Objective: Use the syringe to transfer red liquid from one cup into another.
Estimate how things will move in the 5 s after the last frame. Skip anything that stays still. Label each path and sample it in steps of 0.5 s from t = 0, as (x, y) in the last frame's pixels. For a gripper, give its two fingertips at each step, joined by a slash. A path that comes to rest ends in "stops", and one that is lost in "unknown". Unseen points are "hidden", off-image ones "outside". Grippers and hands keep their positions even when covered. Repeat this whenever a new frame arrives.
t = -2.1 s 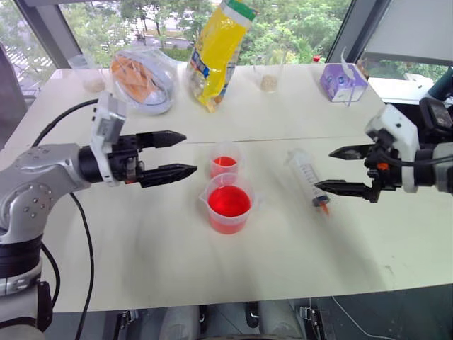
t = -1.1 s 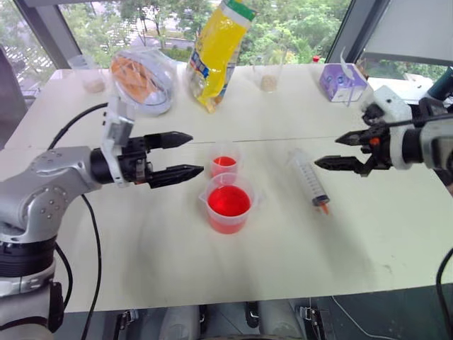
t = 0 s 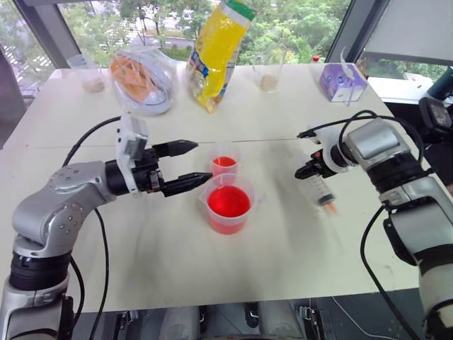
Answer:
clear syringe with orange tip: (311, 178) (290, 131) (260, 97) (235, 154) (236, 164) (231, 172) (230, 173) (230, 174) (232, 170) stops
left gripper: (198, 144)/(213, 174) (198, 130)/(211, 161) (199, 114)/(211, 146) (208, 106)/(219, 138) (216, 117)/(224, 148) (212, 119)/(217, 154) (218, 129)/(221, 151) (229, 139)/(230, 143) (230, 133)/(231, 137) (229, 126)/(231, 130) (229, 123)/(230, 127)
right gripper: (294, 176)/(313, 169) (272, 127)/(291, 117) (242, 95)/(263, 80) (219, 158)/(238, 141) (222, 167)/(240, 151) (217, 175)/(234, 159) (216, 177)/(233, 160) (216, 177)/(233, 160) (218, 174)/(235, 158) stops

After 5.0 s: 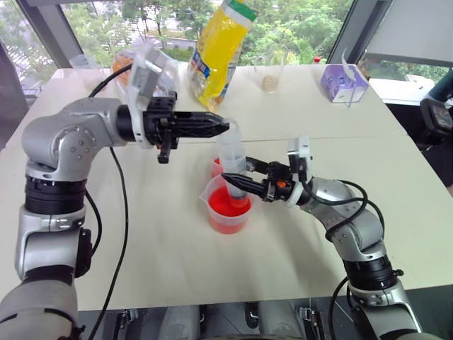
clear syringe with orange tip: (233, 167) (233, 145) (240, 74) (228, 104) (227, 108) (226, 111) (223, 116) (223, 117) (229, 113) (240, 105) (294, 107)
left gripper: (229, 123)/(230, 127) (205, 103)/(212, 129) (174, 91)/(184, 115) (193, 54)/(207, 76) (218, 52)/(229, 65) (227, 64)/(230, 68) (223, 73)/(226, 77) (220, 81)/(225, 88) (212, 81)/(224, 99) (177, 85)/(192, 106) (187, 125)/(199, 152)
right gripper: (221, 174)/(236, 159) (219, 156)/(236, 140) (222, 84)/(244, 70) (214, 112)/(231, 100) (212, 116)/(230, 104) (212, 118)/(229, 106) (208, 119)/(226, 106) (209, 118)/(226, 105) (216, 111)/(233, 99) (226, 100)/(244, 90) (281, 94)/(299, 91)

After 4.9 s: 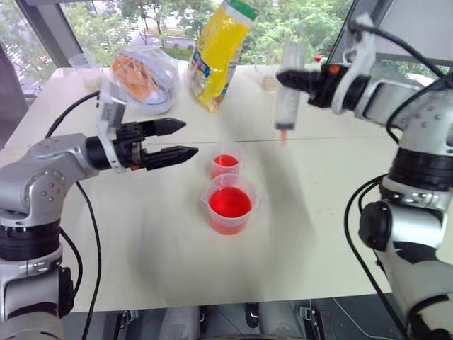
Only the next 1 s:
clear syringe with orange tip: (290, 89) (314, 177) (312, 181)
left gripper: (186, 124)/(198, 150) (193, 131)/(205, 159) (191, 147)/(202, 176)
right gripper: (276, 76)/(294, 72) (300, 166)/(319, 164) (293, 168)/(322, 166)

